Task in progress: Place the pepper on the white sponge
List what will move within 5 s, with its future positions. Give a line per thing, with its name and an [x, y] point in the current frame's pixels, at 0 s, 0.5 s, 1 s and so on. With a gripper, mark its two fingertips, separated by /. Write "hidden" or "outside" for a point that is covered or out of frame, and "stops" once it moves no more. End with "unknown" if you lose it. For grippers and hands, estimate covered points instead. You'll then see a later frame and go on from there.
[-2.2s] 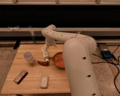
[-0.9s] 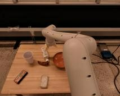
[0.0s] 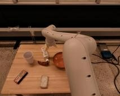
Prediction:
dark red pepper: [44, 64] [44, 64] [44, 64] [44, 64] [44, 64] [44, 64] [43, 64] [43, 64] [44, 66] [46, 69] [47, 74]
robot's right gripper: [55, 48]/[45, 52] [55, 49]/[44, 53] [49, 55]/[39, 61] [44, 61]/[35, 71] [41, 62]/[33, 71] [42, 61]/[35, 70] [44, 60]/[36, 69] [43, 63]/[40, 68] [43, 65]/[43, 66] [45, 68]/[45, 68] [44, 76]/[44, 76]

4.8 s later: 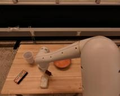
dark red pepper: [47, 72] [46, 77] [45, 80] [44, 80] [41, 81] [36, 84] stops
robot's right gripper: [45, 72]/[44, 73] [44, 78]/[43, 79] [44, 79]/[41, 84] [45, 75]/[38, 87] [45, 75]/[38, 88] [46, 73]/[38, 85] [46, 72]/[38, 84] [44, 73]/[36, 85] [44, 73]/[36, 86] [43, 73]/[35, 86] [40, 74]/[32, 87]

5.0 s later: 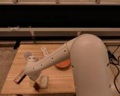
dark red pepper: [35, 85] [35, 85] [35, 84] [36, 85] [37, 84] [39, 82] [41, 82] [43, 82] [45, 81] stops
robot's right gripper: [40, 74]/[32, 87] [37, 76]/[30, 90] [35, 78]/[28, 93] [35, 83]/[31, 90] [35, 84]/[34, 85] [37, 81]/[36, 83] [40, 80]/[39, 82] [43, 79]/[40, 83] [46, 75]/[38, 86] [47, 74]/[38, 86] [47, 74]/[39, 85]

